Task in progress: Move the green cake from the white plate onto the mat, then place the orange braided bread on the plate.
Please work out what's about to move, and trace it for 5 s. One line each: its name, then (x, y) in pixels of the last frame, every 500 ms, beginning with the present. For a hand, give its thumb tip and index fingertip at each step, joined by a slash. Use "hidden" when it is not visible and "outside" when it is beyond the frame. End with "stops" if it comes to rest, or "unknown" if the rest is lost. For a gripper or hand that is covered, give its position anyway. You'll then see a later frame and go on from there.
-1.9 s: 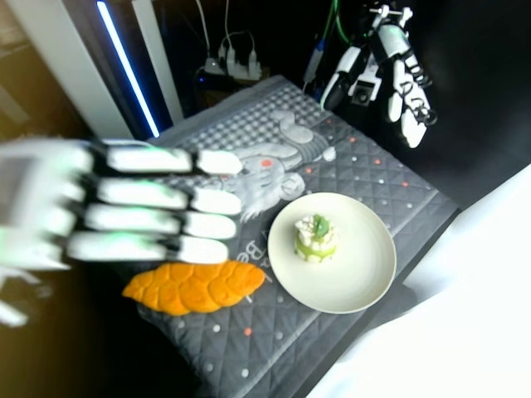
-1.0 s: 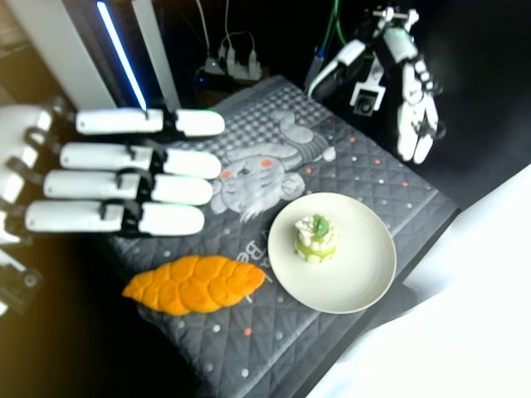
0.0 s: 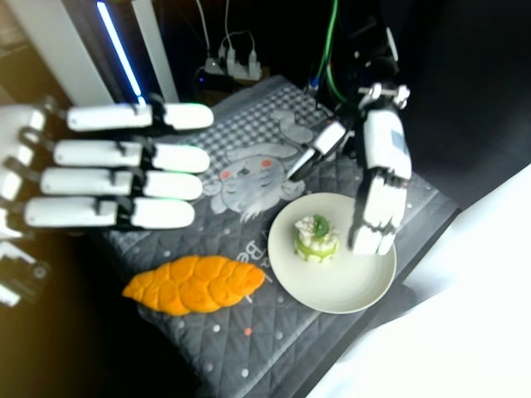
green cake: (316, 238) (316, 238) (316, 238) (322, 222) (329, 201) (317, 145) (303, 115) (293, 126) (293, 139) (296, 147) (297, 149)
white plate: (332, 253) (332, 253) (332, 253) (337, 251) (344, 248) (342, 240) (341, 235) (341, 235) (341, 235) (343, 242) (345, 248)
left robot hand: (116, 149)/(213, 117) (122, 147)/(217, 115) (127, 145)/(221, 112) (130, 144)/(222, 112) (133, 143)/(223, 113) (133, 141)/(224, 112) (133, 139)/(223, 112) (133, 138)/(223, 111) (134, 138)/(225, 110) (137, 145)/(227, 126) (145, 161)/(232, 160)
right robot hand: (290, 178)/(357, 252) (284, 191)/(341, 263) (279, 205)/(324, 274) (288, 201)/(329, 253) (301, 192)/(339, 223) (294, 135)/(318, 163) (285, 102)/(298, 129) (276, 111)/(290, 142) (277, 124)/(295, 156) (282, 116)/(302, 163) (283, 84)/(329, 140)

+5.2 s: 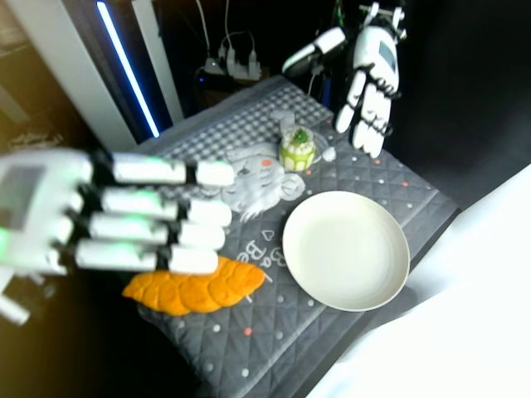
orange braided bread: (194, 284) (194, 284) (194, 284) (194, 284) (194, 284) (194, 284) (192, 283) (197, 287) (206, 285) (216, 283) (220, 282)
left robot hand: (148, 167)/(234, 174) (157, 225)/(238, 267) (168, 227)/(257, 270) (174, 229)/(257, 267) (170, 236)/(252, 277) (167, 242)/(239, 291) (166, 254)/(230, 289) (163, 257)/(216, 280) (171, 252)/(218, 267) (189, 234)/(267, 259) (198, 246)/(279, 280)
right robot hand: (284, 71)/(340, 131) (278, 64)/(337, 125) (276, 65)/(335, 124) (274, 63)/(334, 124) (276, 59)/(339, 119) (276, 53)/(340, 112) stops

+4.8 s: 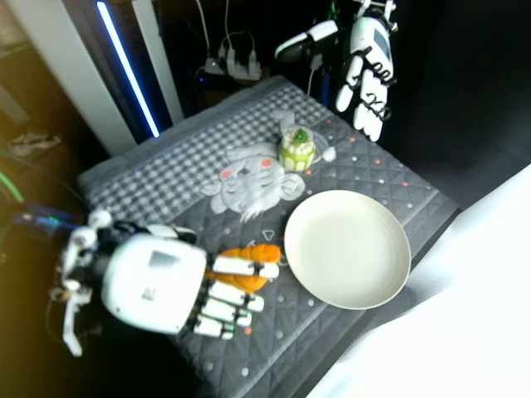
orange braided bread: (219, 282) (221, 283) (219, 284) (198, 269) (204, 239) (256, 219) (317, 224) (341, 236) (351, 245) stops
left robot hand: (197, 237)/(278, 271) (200, 260)/(280, 294) (202, 269)/(254, 307) (180, 255)/(230, 292) (184, 228)/(242, 260) (244, 206)/(298, 236) (309, 206)/(360, 233) (333, 217)/(387, 247) (344, 214)/(404, 238) (319, 161)/(389, 168) (250, 104)/(320, 102)
right robot hand: (275, 56)/(341, 110) (274, 55)/(339, 112) (275, 53)/(344, 114) (273, 58)/(339, 116) (274, 57)/(340, 116) (275, 67)/(332, 119) (272, 70)/(316, 118) (263, 68)/(300, 116) (256, 62)/(289, 115) (260, 53)/(301, 104) (273, 46)/(327, 83)

